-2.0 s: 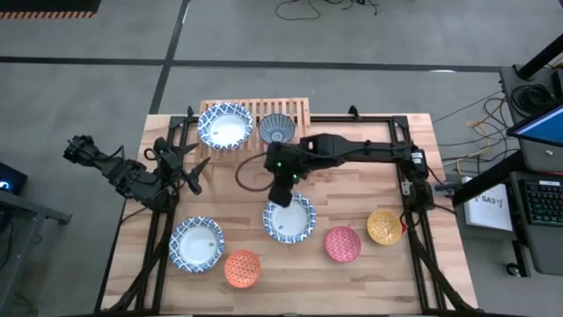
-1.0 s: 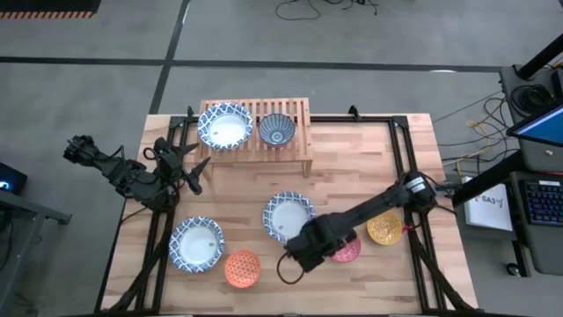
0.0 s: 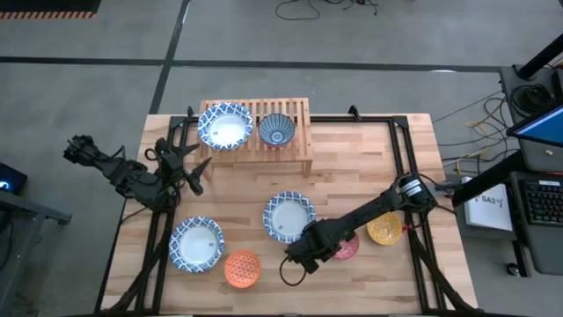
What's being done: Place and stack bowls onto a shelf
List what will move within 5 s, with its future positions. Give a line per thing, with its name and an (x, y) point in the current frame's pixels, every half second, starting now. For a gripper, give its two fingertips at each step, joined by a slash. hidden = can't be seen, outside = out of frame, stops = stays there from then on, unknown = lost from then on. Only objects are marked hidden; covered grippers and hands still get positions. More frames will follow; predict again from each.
pink patterned bowl: (341, 241) (339, 226) (308, 189) (278, 152) (283, 116) (282, 120) (278, 123) (275, 126) stops
robot's right gripper: (327, 254)/(327, 254) (325, 240)/(325, 239) (294, 206)/(294, 206) (288, 164)/(288, 164) (296, 130)/(296, 130) (295, 134)/(294, 134) (288, 134)/(287, 134) (287, 134)/(287, 133) (289, 133)/(286, 128) (292, 129)/(292, 124) (274, 132)/(274, 132)

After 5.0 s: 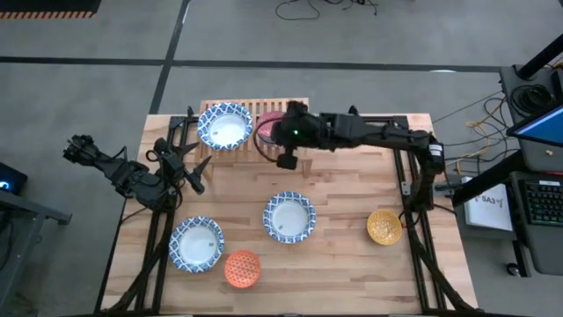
white dish with blue patterned rim: (196, 244) (196, 244) (196, 244) (196, 244) (196, 244) (196, 244) (196, 244) (197, 244) (196, 243) (195, 240) (229, 206)
robot's left gripper: (200, 143)/(211, 155) (200, 144)/(211, 155) (201, 144)/(211, 156) (228, 192)/(231, 204) (220, 224)/(227, 233) (209, 237)/(217, 248) (199, 261)/(204, 274) (203, 265)/(208, 277) (201, 264)/(204, 270) (197, 265)/(197, 265) (222, 233)/(222, 233)
robot's right gripper: (274, 134)/(274, 134) (272, 131)/(272, 131) (274, 130)/(274, 130) (295, 158)/(295, 158) (317, 173)/(317, 173) (318, 176)/(318, 176) (318, 176)/(318, 176) (318, 176)/(318, 176) (319, 181)/(319, 181) stops

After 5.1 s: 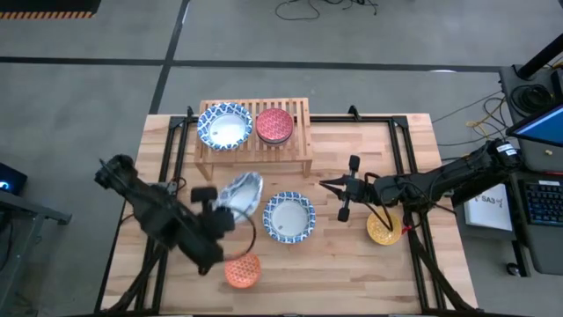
white dish with blue patterned rim: (238, 198) (231, 123) (220, 108) (217, 117) (217, 122) stops
robot's left gripper: (229, 221)/(229, 221) (232, 143)/(232, 143) (225, 125)/(225, 125) (222, 134)/(222, 134) (221, 133)/(224, 137) (221, 135)/(227, 143) (223, 139)/(227, 149) (249, 173)/(250, 181) (241, 206)/(240, 213) (239, 200)/(237, 205) (239, 193)/(239, 199)
robot's right gripper: (319, 183)/(319, 183) (319, 183)/(319, 183) (319, 184)/(319, 184) (319, 184)/(319, 184) (319, 184)/(319, 184) (319, 184)/(319, 184) (320, 185)/(320, 185) (320, 185)/(320, 184) (320, 185)/(320, 185) (318, 187)/(318, 187) (306, 194)/(306, 194)

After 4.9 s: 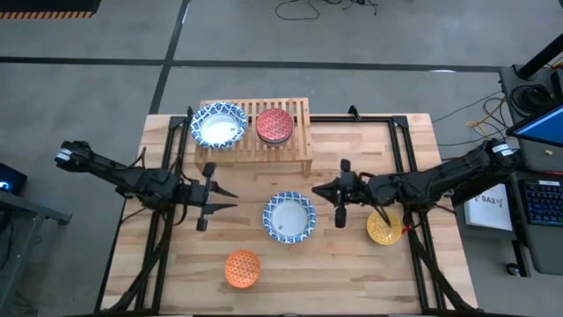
yellow patterned bowl: (384, 227) (384, 227) (384, 227) (384, 227) (385, 227) (388, 227) (389, 223) (366, 192) (332, 155) (301, 124) (281, 105)
robot's right gripper: (311, 190)/(311, 190) (301, 203)/(301, 203) (319, 218)/(319, 218) (347, 218)/(347, 218) (359, 232)/(366, 230) (368, 231)/(377, 227) (374, 231)/(375, 230) (364, 213)/(364, 213) (322, 159)/(322, 158) (294, 122)/(294, 121) (291, 122)/(291, 122)

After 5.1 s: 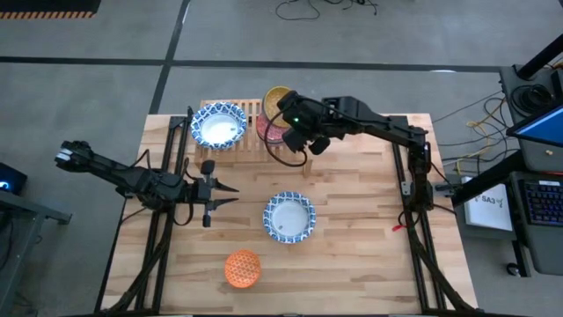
yellow patterned bowl: (281, 106) (276, 112) stops
robot's right gripper: (291, 123)/(291, 123) (284, 132)/(284, 132) (285, 128)/(285, 128) (286, 128)/(285, 128) (287, 128)/(285, 126) (287, 128)/(285, 125) (287, 128)/(285, 125) (287, 128)/(285, 125) (288, 127)/(285, 123) (285, 132)/(283, 128) (284, 133)/(283, 129)

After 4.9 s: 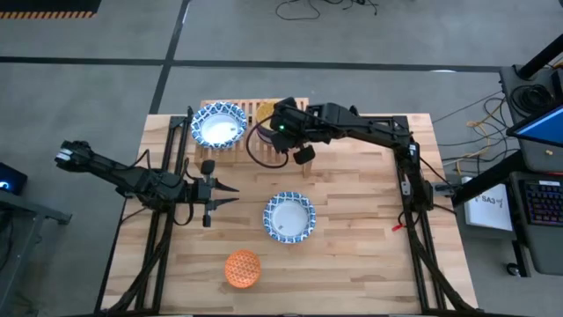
robot's right gripper: (284, 134)/(283, 129) (284, 131)/(283, 130) (285, 133)/(283, 125) (283, 137)/(280, 127) (283, 124)/(283, 122) (280, 126)/(280, 126) (278, 121)/(278, 121) (287, 107)/(287, 107) (284, 107)/(284, 107) (294, 116)/(294, 116) (294, 118)/(294, 118)

